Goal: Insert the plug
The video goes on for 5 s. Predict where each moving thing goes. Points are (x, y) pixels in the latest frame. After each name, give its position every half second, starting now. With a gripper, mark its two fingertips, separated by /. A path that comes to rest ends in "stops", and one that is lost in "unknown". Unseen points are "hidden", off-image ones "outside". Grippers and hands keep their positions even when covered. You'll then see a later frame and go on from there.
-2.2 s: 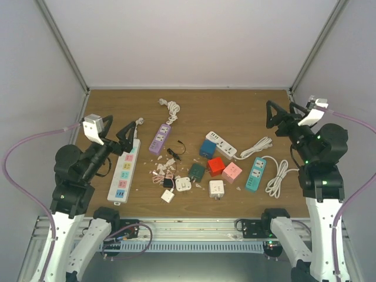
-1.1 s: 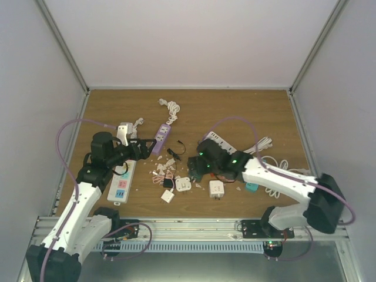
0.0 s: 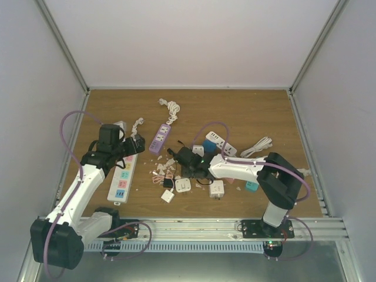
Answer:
dark green cube adapter: hidden (176, 148) (167, 136) (168, 136) (170, 137) (167, 141) (166, 147) (163, 152) (142, 148) (130, 146) (131, 146)
robot's left gripper: (124, 146)/(144, 140) (145, 143)/(159, 139) (157, 136)/(166, 135) (161, 138)/(167, 138) (163, 131)/(167, 141) (163, 137)/(164, 154) (162, 140)/(163, 156) (129, 122)/(150, 138) (104, 128)/(129, 129) (106, 129)/(131, 129) (103, 129)/(128, 128)
robot's right gripper: (185, 168)/(198, 169) (168, 144)/(181, 144) (158, 140)/(169, 135) (155, 146)/(171, 135) (177, 146)/(186, 119) (170, 152)/(169, 125) (169, 156)/(165, 140) (161, 160)/(163, 146) (127, 149)/(131, 138) (128, 152)/(132, 141) (130, 151)/(134, 140)

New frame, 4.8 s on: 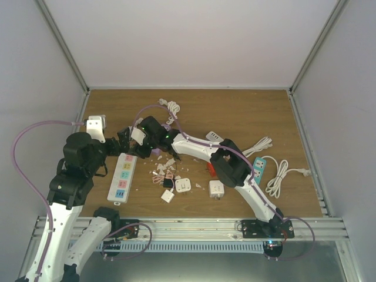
dark green cube adapter: (130, 146) (131, 145) (131, 145) (130, 146) (140, 142) (148, 136) stops
long white power strip with colored sockets: (124, 171) (124, 171) (124, 172) (124, 172) (132, 165) (138, 158) stops
robot's left gripper: (104, 129)/(129, 129) (103, 129)/(129, 128) (105, 129)/(130, 128) (105, 127)/(131, 126) (105, 126)/(131, 125) (107, 128)/(132, 126) (109, 130)/(133, 128) (111, 130)/(135, 128) (125, 136)/(145, 139) (140, 145)/(155, 149) (140, 147)/(155, 149)
robot's right gripper: (130, 153)/(135, 142) (130, 150)/(134, 139) (131, 152)/(134, 141) (131, 152)/(134, 142) (148, 144)/(153, 134) (148, 143)/(153, 133) (147, 143)/(153, 133) (144, 143)/(156, 131) (172, 137)/(191, 129) (194, 145)/(215, 148) (201, 145)/(217, 151)

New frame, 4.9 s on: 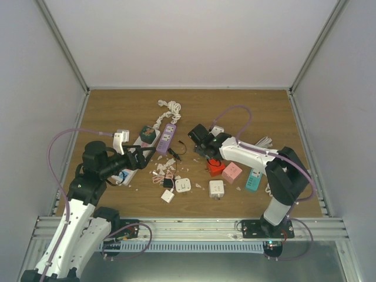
blue cube adapter: hidden (207, 149) (196, 137) (178, 127) (170, 124) (172, 124) (175, 128) (175, 146) (175, 151) (175, 147) (164, 143)
robot's left gripper: (140, 147)/(155, 149) (141, 148)/(156, 149) (143, 146)/(157, 147) (152, 138)/(160, 138) (163, 131)/(166, 133) (167, 127)/(168, 130) (170, 129)/(176, 138) (169, 146)/(173, 163) (170, 151)/(172, 169) (162, 139)/(172, 162) (111, 131)/(136, 134)
robot's right gripper: (201, 145)/(217, 151) (202, 145)/(216, 149) (197, 142)/(211, 144) (174, 124)/(183, 122) (170, 123)/(171, 118) (172, 123)/(171, 119) (176, 132)/(185, 116) (179, 158)/(181, 134) (175, 168)/(173, 150) (173, 161)/(174, 144) (160, 147)/(167, 136)

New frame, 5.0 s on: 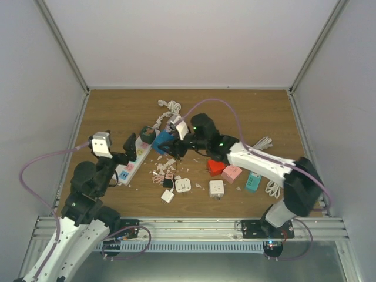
blue cube adapter: (163, 143) (143, 141) (141, 144) (140, 146) (139, 147) (138, 147) (137, 147) (138, 147) (141, 146) stops
robot's left gripper: (110, 131)/(134, 133) (91, 136)/(116, 133) (90, 136)/(115, 132) (89, 136)/(114, 131) (89, 135)/(115, 131) (90, 135)/(116, 131) (91, 136)/(116, 132) (91, 136)/(117, 132) (94, 136)/(120, 131) (110, 134)/(134, 134) (132, 133)/(152, 143)
robot's right gripper: (159, 146)/(166, 136) (138, 145)/(146, 136) (136, 149)/(143, 140) (135, 150)/(142, 141) (134, 151)/(142, 142) (134, 151)/(142, 142) (135, 154)/(143, 145) (135, 153)/(143, 144) (139, 155)/(152, 144) (162, 143)/(181, 134) (202, 155)/(223, 153)

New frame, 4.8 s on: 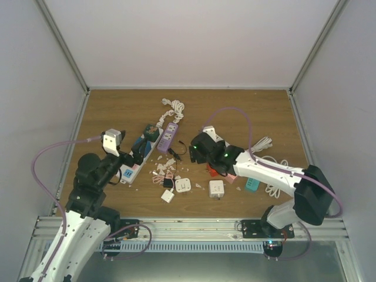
red cube adapter: (216, 166) (216, 166) (216, 166) (205, 160) (182, 157) (178, 155) (177, 153) (178, 153) (180, 149) (177, 139) (174, 130)
robot's left gripper: (125, 131)/(146, 139) (135, 134)/(154, 144) (135, 134)/(154, 145) (138, 136)/(156, 146) (148, 140)/(163, 150) (163, 145)/(176, 159) (171, 147)/(182, 167) (174, 149)/(181, 165) (176, 148)/(183, 163) (170, 135)/(178, 148) (168, 129)/(173, 138)
robot's right gripper: (193, 149)/(215, 145) (206, 163)/(225, 160) (208, 167)/(222, 164) (201, 158)/(214, 155) (181, 155)/(190, 153) (175, 150)/(183, 149) (177, 151)/(184, 149) (177, 152)/(185, 151) (182, 149)/(193, 142) (188, 139)/(195, 129) (179, 143)/(180, 133)

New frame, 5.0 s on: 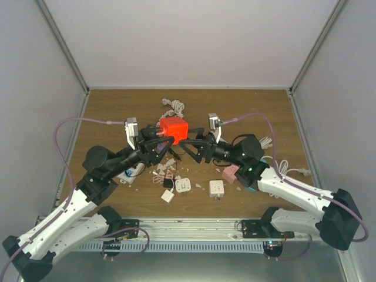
red cube adapter: (174, 130) (172, 128) (160, 136) (146, 145) (135, 158) (133, 161) (133, 161) (133, 161) (133, 160) (135, 160) (136, 160)
robot's left gripper: (168, 128)/(173, 138) (168, 127)/(170, 136) (154, 127)/(167, 137) (107, 123)/(133, 132) (83, 122)/(111, 131) (83, 128)/(110, 137) (81, 127)/(108, 135) (83, 126)/(110, 134) stops
robot's right gripper: (180, 142)/(180, 132) (174, 135)/(170, 127) (167, 134)/(169, 128) (146, 146)/(156, 139) (131, 167)/(141, 157) (133, 169)/(142, 159) (131, 168)/(140, 158) (131, 167)/(140, 156) (131, 167)/(140, 156) (133, 166)/(142, 156) (136, 168)/(144, 156)

